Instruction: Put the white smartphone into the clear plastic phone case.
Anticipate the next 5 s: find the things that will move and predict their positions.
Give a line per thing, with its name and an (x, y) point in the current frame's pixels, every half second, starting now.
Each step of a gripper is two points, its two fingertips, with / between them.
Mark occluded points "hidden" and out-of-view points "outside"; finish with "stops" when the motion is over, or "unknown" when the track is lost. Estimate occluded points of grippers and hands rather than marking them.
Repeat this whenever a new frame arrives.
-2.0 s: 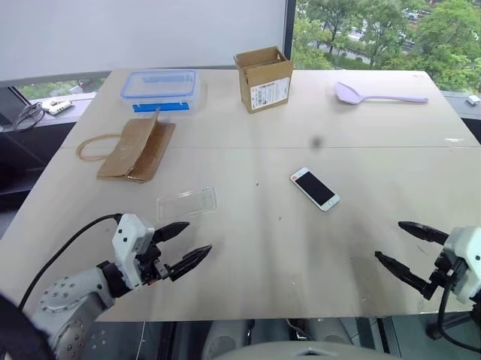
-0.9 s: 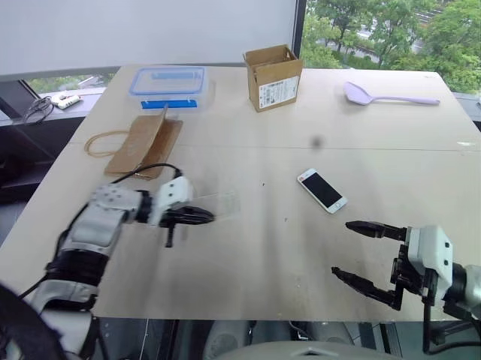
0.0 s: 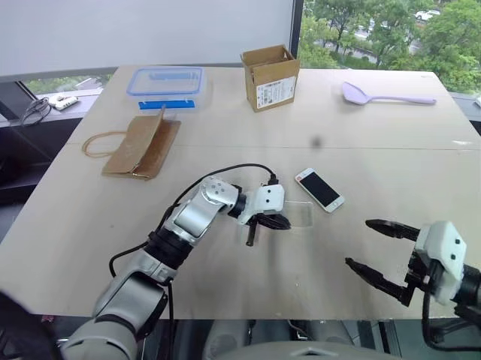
white smartphone: (319, 190) (316, 190) (315, 188) (312, 186) (310, 184) (297, 180) (289, 194) (289, 194) (289, 192) (292, 184) (299, 209)
left gripper: (289, 223)/(290, 227) (282, 193)/(286, 229) (257, 193)/(266, 227) (238, 196)/(252, 229) (222, 197)/(240, 229) (223, 207)/(240, 239) (226, 212)/(240, 244) (227, 213)/(241, 245) stops
right gripper: (365, 222)/(345, 259) (352, 191)/(328, 212) (342, 189)/(320, 207) (332, 183)/(312, 200) (323, 178)/(305, 195) (308, 174)/(299, 195) (302, 195)/(296, 205) (293, 178)/(280, 202) (298, 182)/(285, 204) (301, 175)/(289, 197) (304, 195)/(302, 224)

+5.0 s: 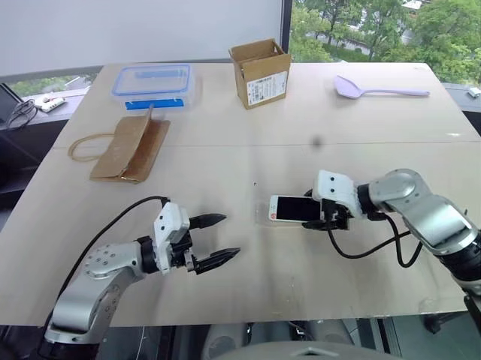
clear plastic phone case: (283, 214) (285, 215) (286, 217) (283, 219) (283, 220) (282, 222) (283, 223) (293, 224) stops
white smartphone: (299, 209) (300, 213) (299, 214) (295, 217) (294, 219) (293, 222) (293, 224) (299, 225) stops
left gripper: (226, 217)/(240, 249) (228, 216)/(242, 250) (229, 218)/(243, 250) (233, 217)/(247, 250) (239, 217)/(248, 240) (245, 218)/(249, 229) (250, 218)/(250, 221) (260, 222)/(260, 225) (260, 224)/(260, 227) (260, 222)/(260, 225) (259, 218)/(259, 221)
right gripper: (304, 195)/(302, 224) (304, 197)/(304, 227) (303, 200)/(304, 229) (302, 203)/(299, 231) (310, 212)/(307, 231) (317, 220)/(316, 230) (322, 229)/(321, 232) (307, 225)/(307, 229) (332, 229)/(331, 232) (335, 231)/(335, 234) (332, 226)/(332, 230)

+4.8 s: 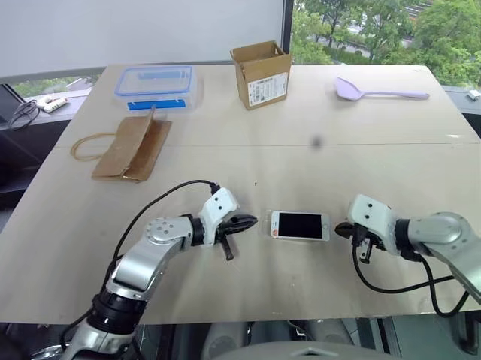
clear plastic phone case: (293, 224) (293, 224) (290, 223) (284, 211) (283, 198) (284, 195) (282, 195) stops
white smartphone: (300, 226) (296, 224) (290, 223) (284, 209) (283, 197) (283, 194) (281, 195) (279, 195) stops
left gripper: (257, 218)/(257, 221) (261, 218)/(261, 221) (260, 216)/(260, 219) (255, 205)/(255, 208) (255, 196)/(256, 199) (258, 194)/(258, 197) (261, 195)/(262, 198) (265, 195)/(265, 198) (264, 196)/(264, 199) (263, 196)/(264, 199) (256, 187)/(256, 190)
right gripper: (336, 227)/(335, 230) (327, 225)/(327, 229) (320, 224)/(319, 228) (312, 209)/(311, 213) (309, 195)/(309, 199) (308, 192)/(307, 196) (302, 190)/(302, 194) (297, 188)/(296, 192) (289, 192)/(288, 195) (285, 192)/(284, 196) (293, 185)/(292, 188)

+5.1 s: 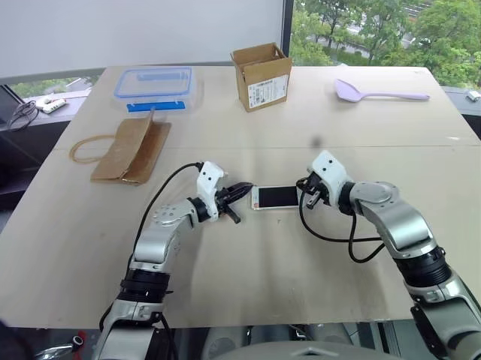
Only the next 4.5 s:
left gripper: (252, 183)/(253, 186) (250, 193)/(251, 196) (249, 194)/(250, 197) (260, 185)/(262, 188) (266, 196)/(267, 199) (266, 198)/(267, 201) (267, 204)/(267, 207) (266, 206)/(267, 209) (262, 192)/(265, 196) (247, 178)/(259, 187)
right gripper: (297, 182)/(296, 184) (308, 191)/(307, 194) (304, 191)/(303, 193) (300, 181)/(299, 184) (293, 185)/(292, 189) (289, 193)/(288, 196) (288, 197)/(287, 201) (287, 204)/(286, 208) (300, 193)/(296, 198) (328, 186)/(315, 199)

